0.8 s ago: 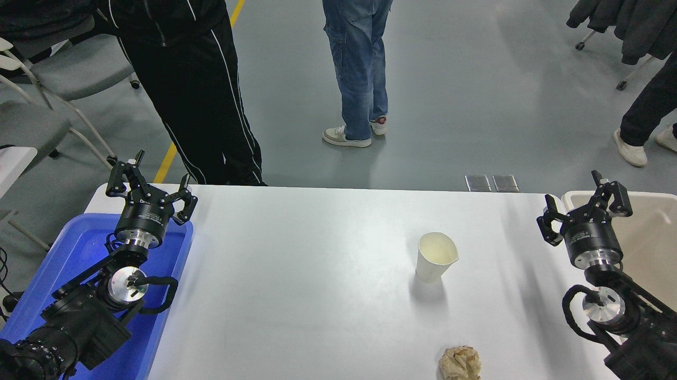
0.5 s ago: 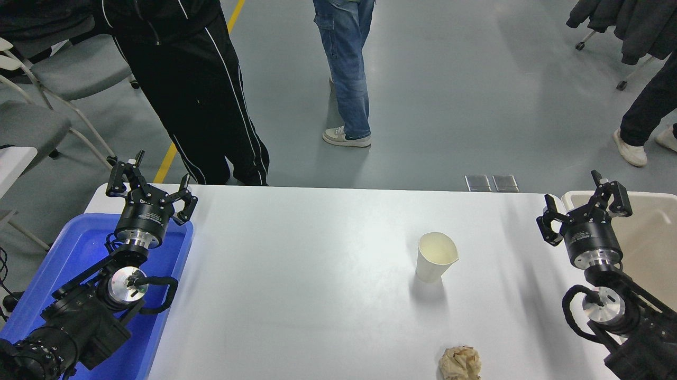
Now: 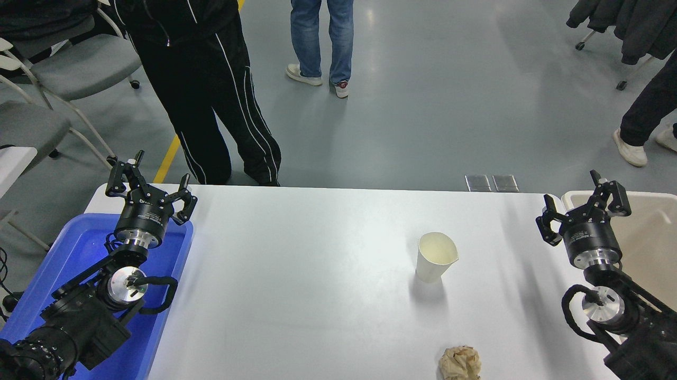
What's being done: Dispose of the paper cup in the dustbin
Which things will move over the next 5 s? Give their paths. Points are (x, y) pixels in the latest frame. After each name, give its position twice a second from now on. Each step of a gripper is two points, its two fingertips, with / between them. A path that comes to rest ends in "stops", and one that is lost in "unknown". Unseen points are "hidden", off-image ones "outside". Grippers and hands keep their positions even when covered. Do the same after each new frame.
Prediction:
white paper cup: (435, 257) (435, 257) (435, 257) (435, 257) (435, 257) (435, 257) (435, 257) (435, 256) (425, 253) (429, 231) (445, 181)
robot's right gripper: (596, 169)/(553, 191) (594, 156)/(550, 180) (552, 134)/(519, 169) (461, 167)/(468, 201) (434, 205)/(461, 219) (424, 236)/(456, 234) (428, 246)/(456, 239) (435, 246)/(435, 246) (432, 245)/(432, 245) (435, 221)/(435, 221) (450, 174)/(450, 174)

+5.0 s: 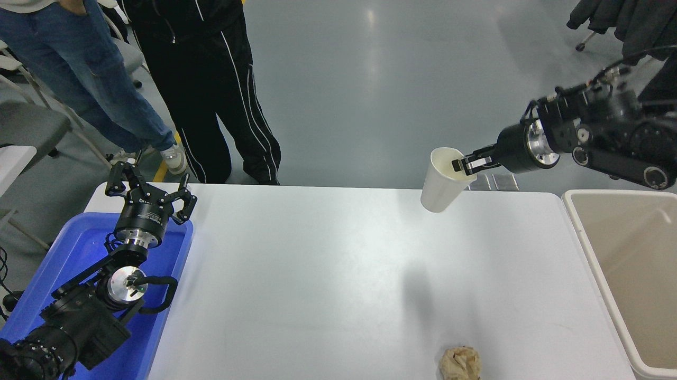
white paper cup: (445, 179) (465, 158) (541, 165) (619, 193) (665, 230) (675, 251) (676, 260) (675, 261) hidden hidden hidden
robot's right gripper: (450, 172)/(450, 172) (469, 146)/(469, 146) (527, 144)/(527, 144) (635, 178)/(635, 178) outside outside outside outside outside outside outside

